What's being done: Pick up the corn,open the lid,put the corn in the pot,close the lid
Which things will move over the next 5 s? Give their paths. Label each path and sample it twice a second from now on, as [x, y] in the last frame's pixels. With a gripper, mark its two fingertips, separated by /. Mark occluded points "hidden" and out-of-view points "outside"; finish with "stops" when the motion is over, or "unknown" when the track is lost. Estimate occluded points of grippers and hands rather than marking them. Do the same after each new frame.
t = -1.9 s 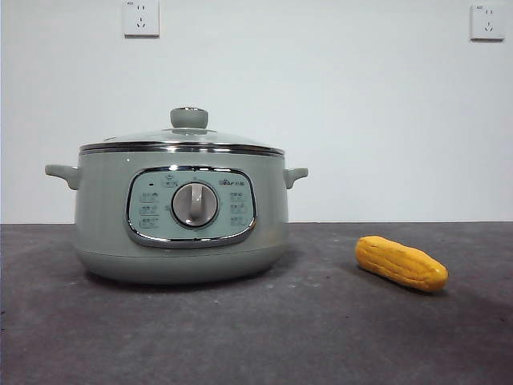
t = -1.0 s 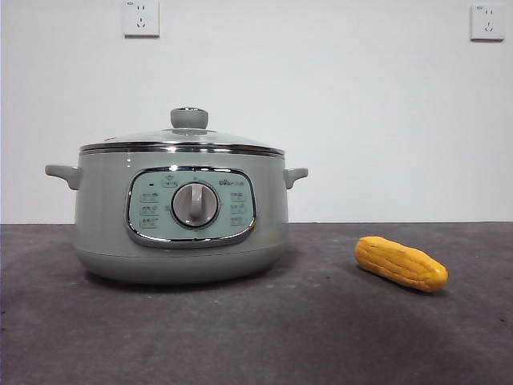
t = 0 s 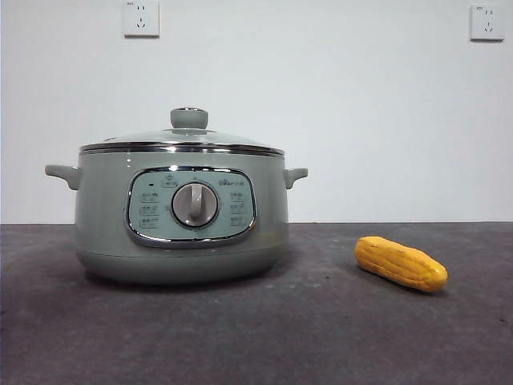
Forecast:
yellow corn cob: [401, 263] [401, 263] [401, 263] [401, 263] [405, 244] [425, 171] [480, 39] [494, 1] [494, 1] hidden [374, 22]
glass pot lid with knob: [183, 138] [183, 138] [183, 138] [183, 138] [183, 138] [183, 138] [183, 138] [183, 138] [183, 138] [163, 85] hidden
left gripper: outside outside outside outside outside outside [147, 80]/[194, 63] [164, 115]/[213, 110] [175, 128]/[211, 128] [152, 66]/[187, 66] outside
right gripper: outside outside outside [378, 227]/[437, 233] [384, 239]/[419, 235] [397, 192]/[424, 184] outside outside outside outside [359, 10]/[403, 17]

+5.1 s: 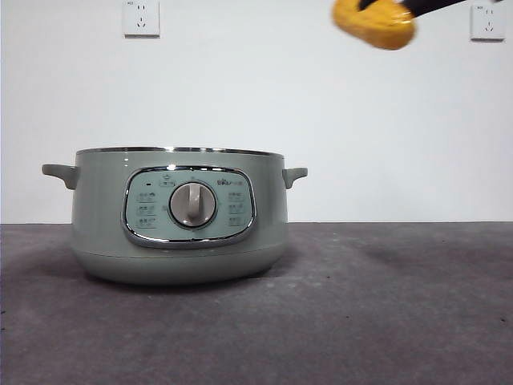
yellow corn cob: [374, 22] [225, 61] [191, 147] hidden hidden hidden hidden hidden hidden hidden hidden
glass pot lid with knob: hidden hidden hidden hidden hidden hidden [109, 25] [174, 93] [180, 123] [180, 136] [179, 137]
left gripper: outside outside outside outside outside outside outside [165, 74]/[200, 73] [173, 108]/[206, 108] [173, 126]/[207, 125] [171, 127]/[204, 126]
right gripper: [359, 10]/[403, 17] [216, 55]/[246, 64] [180, 157]/[210, 159] [158, 185]/[217, 193] [157, 170]/[225, 183] outside outside outside outside outside outside

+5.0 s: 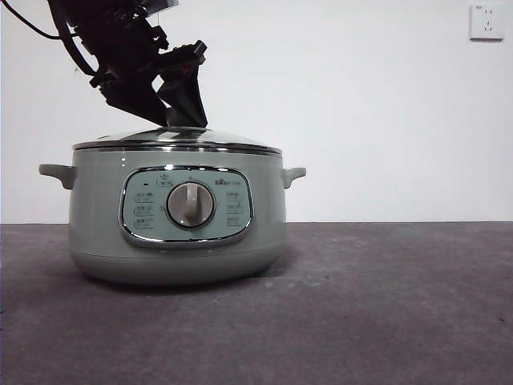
left gripper: [171, 127]/[204, 126] [167, 70]/[208, 53] outside outside outside outside outside outside outside outside outside

